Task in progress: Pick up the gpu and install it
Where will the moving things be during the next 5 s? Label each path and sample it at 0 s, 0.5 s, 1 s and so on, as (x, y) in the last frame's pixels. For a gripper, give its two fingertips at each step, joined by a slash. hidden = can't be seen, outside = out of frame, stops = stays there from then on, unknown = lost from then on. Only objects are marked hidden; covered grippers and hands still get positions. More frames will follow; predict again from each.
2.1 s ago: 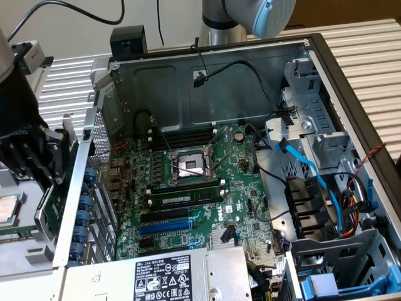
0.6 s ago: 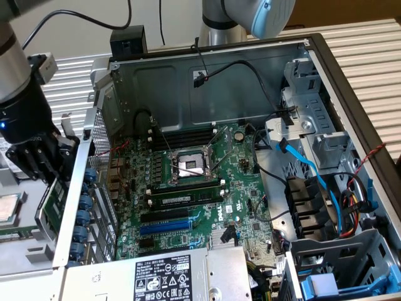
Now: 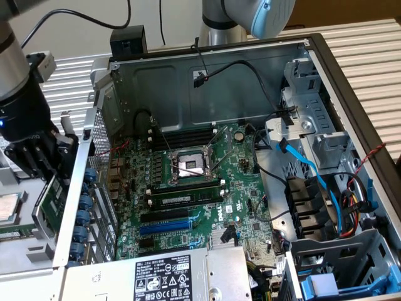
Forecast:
green graphics card with black fan: (60, 191) (54, 183) (57, 188) (59, 193) (59, 194) (59, 194) (59, 195) (56, 191) (53, 185) (48, 176) (43, 165)
black two-finger gripper: (57, 186)/(65, 188) (54, 179)/(63, 181) (53, 181)/(61, 183) (51, 182)/(60, 184) (52, 185)/(61, 187) (54, 187)/(62, 189) (54, 190)/(63, 192) (52, 187)/(61, 189) (48, 182)/(57, 184) (42, 171)/(51, 173) (36, 159)/(45, 161)

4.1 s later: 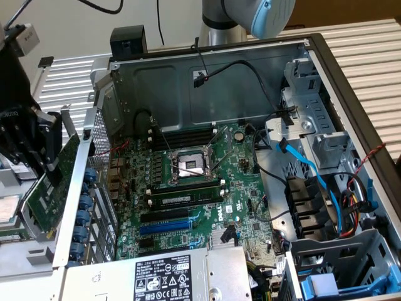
green graphics card with black fan: (53, 184) (47, 173) (42, 162) (36, 151) (29, 137) (22, 121) (15, 105) (8, 87) (2, 68) (0, 48) (4, 39)
black two-finger gripper: (48, 181)/(56, 183) (41, 168)/(50, 171) (34, 156)/(43, 159) (28, 144)/(37, 147) (20, 130)/(29, 132) (12, 114)/(21, 117) (4, 97)/(13, 100) (0, 77)/(5, 80) (0, 60)/(0, 62) outside outside

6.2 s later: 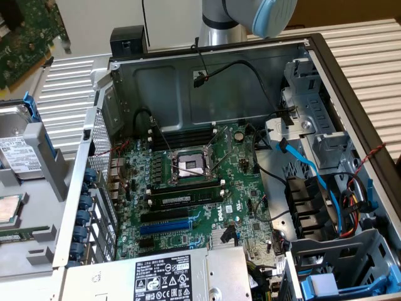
green graphics card with black fan: (19, 36) (34, 35) (44, 35) (53, 34) (56, 34) (59, 33) (63, 32) (68, 29) (86, 25) (98, 22) (103, 22)
black two-finger gripper: (6, 24)/(16, 26) (24, 22)/(34, 24) (38, 20)/(49, 22) (49, 19)/(61, 21) (53, 18)/(64, 20) (56, 18)/(68, 20) (60, 16)/(71, 18) (65, 14)/(76, 16) (83, 9)/(94, 11) (95, 7)/(107, 8) (100, 6)/(111, 8)

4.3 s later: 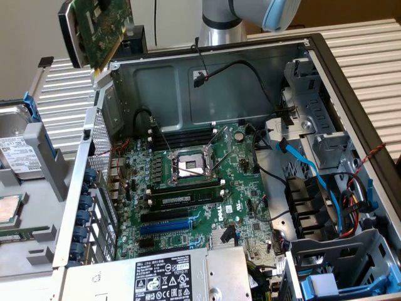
green graphics card with black fan: (96, 22) (101, 22) (106, 22) (110, 21) (113, 21) (116, 21) (118, 21) (120, 21) (122, 21) (124, 21) (126, 20)
black two-finger gripper: (93, 7)/(105, 8) (98, 7)/(110, 8) (102, 6)/(114, 7) (107, 6)/(119, 7) (109, 6)/(121, 7) (111, 6)/(123, 7) (113, 6)/(125, 7) (114, 6)/(126, 6) (115, 6)/(127, 6) outside outside

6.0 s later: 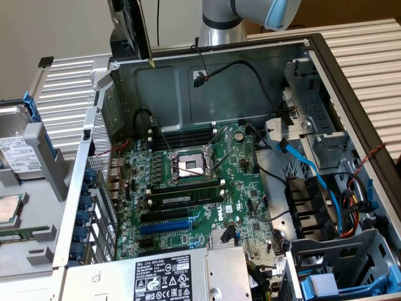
green graphics card with black fan: (130, 19) (131, 18) (131, 17) (132, 16) (132, 14) (133, 13) (133, 11) (133, 11) (132, 10) (129, 10) (123, 11)

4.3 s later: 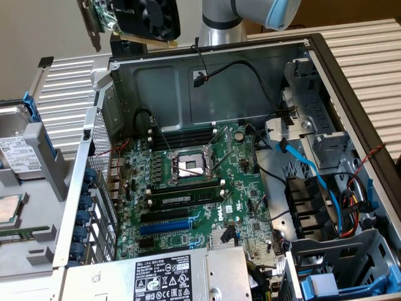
green graphics card with black fan: (132, 9) (126, 10) (123, 11) (122, 11) (120, 11) (117, 11) (116, 11) (115, 12) (115, 12) (114, 14) (111, 18)

